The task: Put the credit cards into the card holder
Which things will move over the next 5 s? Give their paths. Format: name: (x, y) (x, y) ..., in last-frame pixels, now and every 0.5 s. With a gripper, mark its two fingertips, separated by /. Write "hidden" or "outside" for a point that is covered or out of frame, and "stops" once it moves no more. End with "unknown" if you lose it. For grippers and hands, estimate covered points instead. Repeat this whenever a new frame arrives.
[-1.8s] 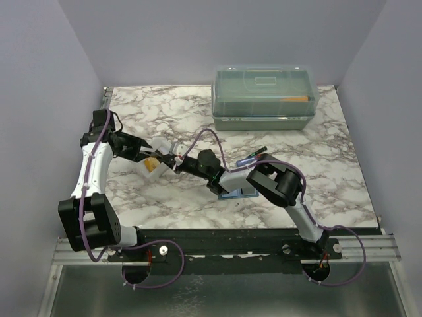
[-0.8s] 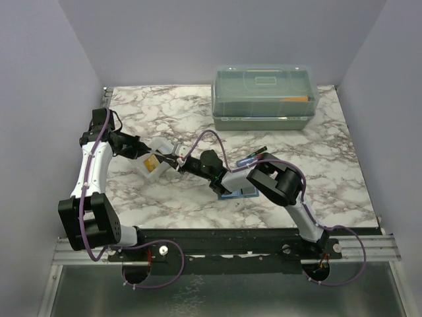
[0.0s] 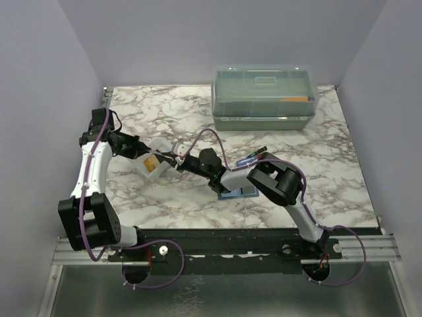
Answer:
black credit card: (157, 153) (157, 153) (157, 153) (157, 153) (160, 155) (162, 142) (221, 145) (230, 185) (232, 187) (236, 172) (242, 162)
robot's left gripper: (150, 149)/(150, 149) (150, 149)/(150, 149) (150, 149)/(150, 149) (150, 150)/(150, 149) (150, 158)/(152, 150) (141, 146)/(149, 132) (189, 140)/(202, 137) (224, 180)/(231, 182) (231, 188)/(231, 188) (235, 172)/(235, 172) (235, 162)/(237, 161)
robot's right gripper: (160, 158)/(160, 155) (158, 156)/(159, 152) (159, 156)/(160, 155) (162, 154)/(162, 154) (165, 156)/(165, 156) (168, 148)/(168, 148) (226, 150)/(226, 150) (241, 193)/(241, 193) (239, 188)/(239, 187) (239, 180)/(239, 180) (238, 170)/(238, 170)

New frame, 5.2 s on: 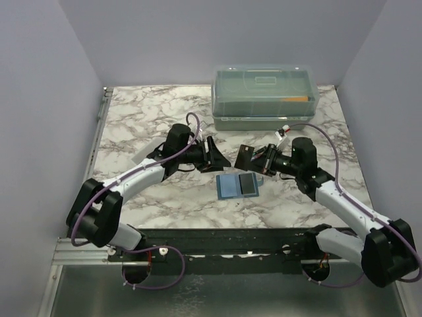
black credit card: (245, 157) (249, 181) (246, 183) (243, 184) (243, 185) (244, 188) (243, 189) (242, 186) (240, 184) (237, 185) (234, 186)
robot's left gripper: (224, 168)/(231, 164) (230, 184)/(230, 184) (227, 186)/(227, 186) (226, 186)/(226, 186) (226, 186)/(226, 186) (226, 187)/(226, 187) (226, 187)/(226, 187) (226, 187)/(226, 187) (225, 188)/(226, 187) (218, 184)/(219, 183) (219, 186)/(219, 186)
robot's right gripper: (245, 166)/(245, 166) (251, 189)/(251, 189) (248, 190)/(248, 190) (245, 189)/(245, 189) (244, 189)/(244, 189) (247, 193)/(247, 193) (246, 194)/(246, 194) (244, 191)/(244, 191) (244, 189)/(244, 189) (242, 190)/(242, 190) (237, 191)/(238, 192)

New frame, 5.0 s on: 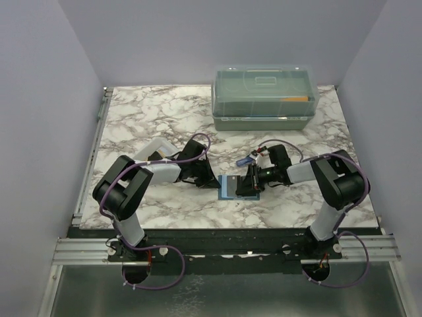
black credit card: (234, 186) (234, 186) (232, 186) (232, 186) (231, 186) (231, 186) (231, 186) (234, 187) (240, 188) (246, 188) (249, 188)
robot's left gripper: (219, 186)/(219, 186) (219, 186)/(219, 186) (219, 186)/(219, 186) (218, 187)/(218, 187) (220, 186)/(223, 184) (223, 185)/(228, 182) (223, 188)/(229, 185) (227, 187)/(231, 185) (237, 180)/(240, 179) (239, 183)/(244, 181) (240, 183)/(246, 181)
robot's right gripper: (237, 191)/(238, 192) (239, 185)/(244, 187) (233, 183)/(237, 185) (237, 185)/(240, 185) (239, 187)/(239, 187) (239, 187)/(239, 187) (238, 187)/(238, 187) (238, 187)/(238, 187) (240, 185)/(243, 186) (246, 182)/(251, 184) (247, 170)/(253, 173)

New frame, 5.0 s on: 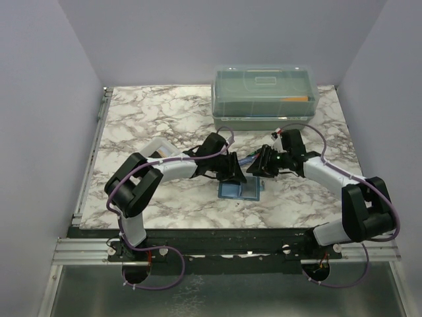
white plastic tray: (155, 158) (155, 158) (155, 159) (156, 159) (156, 160) (156, 160) (156, 160) (157, 160) (165, 163) (172, 165) (172, 165)
black credit card: (152, 162) (152, 162) (152, 162) (152, 162) (152, 162) (152, 162) (152, 162) (151, 164) (159, 165) (165, 166) (165, 165)
robot's left gripper: (240, 183)/(246, 181) (221, 184)/(232, 181) (166, 152)/(181, 142) (148, 144)/(159, 134) (152, 153)/(159, 145) (152, 159)/(159, 151) (154, 159)/(156, 156) (154, 154)/(154, 154) (173, 161)/(176, 160) (180, 165)/(193, 160) (133, 165)/(151, 151)
robot's right gripper: (248, 171)/(253, 174) (253, 173)/(259, 175) (256, 166)/(264, 167) (263, 160)/(273, 162) (265, 161)/(275, 162) (269, 165)/(279, 165) (269, 165)/(279, 166) (267, 165)/(276, 165) (254, 150)/(263, 150) (222, 153)/(232, 153) (179, 141)/(189, 145)

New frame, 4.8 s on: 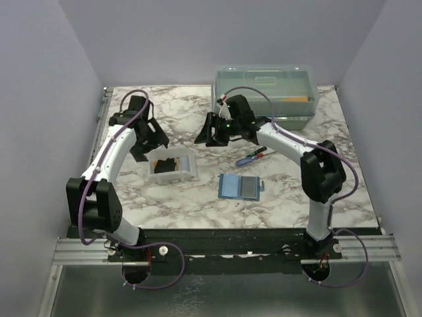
white plastic tray: (172, 165) (172, 165) (168, 160) (166, 157) (167, 156) (169, 157) (172, 160) stops
black credit card: (165, 166) (166, 165) (161, 162) (160, 159) (162, 159) (166, 158) (169, 154) (176, 155) (175, 147) (176, 144) (177, 141)
robot's left gripper: (149, 159)/(167, 147) (140, 173)/(154, 164) (152, 174)/(154, 173) (150, 170)/(152, 169) (154, 168)/(156, 167) (154, 168)/(156, 167) (155, 173)/(160, 171) (151, 175)/(165, 168) (160, 146)/(175, 138) (168, 157)/(179, 144) (172, 149)/(180, 136)
robot's right gripper: (195, 142)/(205, 146) (169, 156)/(178, 158) (169, 160)/(177, 162) (167, 159)/(177, 159) (167, 155)/(172, 155) (168, 159)/(169, 159) (171, 149)/(171, 149) (179, 150)/(179, 150) (182, 138)/(182, 138) (184, 137)/(184, 137) (183, 134)/(183, 134)

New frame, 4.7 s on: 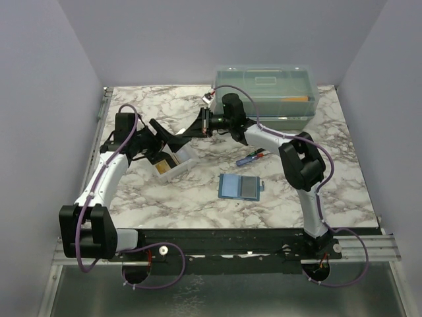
black credit card: (177, 143) (177, 140) (178, 138) (178, 140) (179, 143) (177, 143) (175, 141) (175, 142) (174, 143) (172, 148) (168, 160)
robot's left gripper: (170, 154)/(179, 140) (172, 148)/(180, 135) (172, 147)/(179, 136) (173, 149)/(176, 144) (172, 150)/(177, 142) (172, 150)/(177, 141) (173, 149)/(175, 146) (173, 149)/(175, 145) (172, 149)/(172, 149) (168, 152)/(168, 152) (166, 154)/(166, 154)
robot's right gripper: (183, 136)/(183, 136) (183, 133)/(183, 133) (184, 133)/(184, 133) (184, 135)/(184, 135) (185, 139)/(185, 139) (184, 140)/(184, 140) (182, 137)/(182, 137) (182, 138)/(182, 138) (181, 139)/(181, 139) (179, 145)/(181, 147) (178, 152)/(184, 158)

